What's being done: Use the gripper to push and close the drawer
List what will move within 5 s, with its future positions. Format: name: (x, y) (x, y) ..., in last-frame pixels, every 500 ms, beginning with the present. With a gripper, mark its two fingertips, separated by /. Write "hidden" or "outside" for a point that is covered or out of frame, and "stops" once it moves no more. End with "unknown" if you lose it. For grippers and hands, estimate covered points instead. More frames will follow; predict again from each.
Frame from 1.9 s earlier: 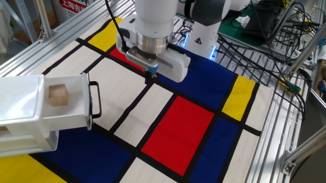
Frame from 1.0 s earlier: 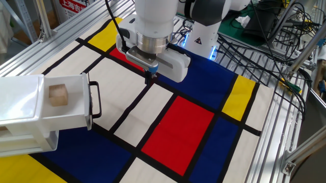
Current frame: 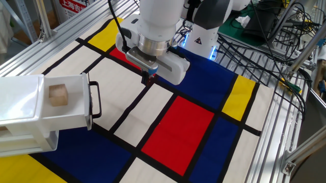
gripper: (144, 83)/(144, 83) (138, 83)/(138, 83) (135, 83)/(135, 83) (134, 83)/(134, 83) (134, 83)/(134, 83) (135, 83)/(135, 83) (134, 88)/(134, 88) (130, 92)/(130, 92) (120, 95)/(120, 95) (109, 95)/(109, 95) (104, 96)/(104, 96)

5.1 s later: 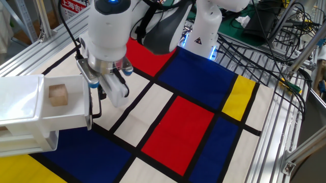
white drawer with black handle: (64, 103) (64, 103) (64, 103) (59, 104) (55, 105) (52, 105) (47, 106) (45, 106) (43, 106) (41, 106) (40, 106)
wooden cube: (59, 95) (59, 95) (59, 95) (54, 96) (50, 97) (47, 97) (42, 98) (40, 98) (39, 98) (36, 98) (36, 98)
gripper: (102, 97)/(102, 97) (98, 98)/(98, 98) (93, 99)/(93, 99) (88, 99)/(88, 99) (82, 100)/(82, 100) (79, 100)/(79, 100) (75, 101)/(75, 101) (72, 102)/(72, 102) (68, 103)/(68, 103) (69, 103)/(69, 103) (71, 102)/(71, 102)

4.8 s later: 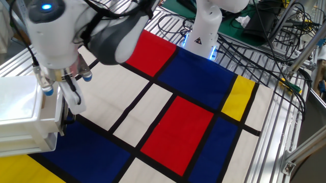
gripper: (71, 102)/(71, 102) (72, 102)/(72, 102) (70, 100)/(70, 100) (69, 97)/(69, 97) (69, 96)/(69, 96) (66, 97)/(66, 97) (61, 98)/(61, 98) (65, 94)/(65, 94) (73, 90)/(73, 90) (72, 91)/(72, 91) (69, 93)/(69, 93)

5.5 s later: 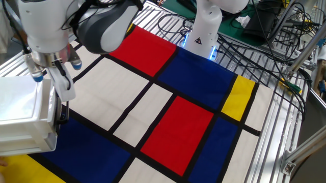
white drawer with black handle: (34, 106) (31, 106) (29, 107) stops
gripper: (60, 95)/(60, 95) (56, 95)/(56, 95) (52, 95)/(52, 95) (49, 97)/(49, 97) (53, 102)/(53, 102) (52, 109)/(52, 109) (49, 108)/(49, 108) (52, 106)/(52, 106) (61, 96)/(61, 96) (67, 90)/(67, 90) (78, 75)/(78, 75)

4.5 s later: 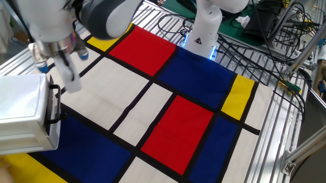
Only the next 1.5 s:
gripper: (68, 89)/(68, 89) (79, 74)/(79, 74) (95, 63)/(95, 63) (103, 57)/(103, 57)

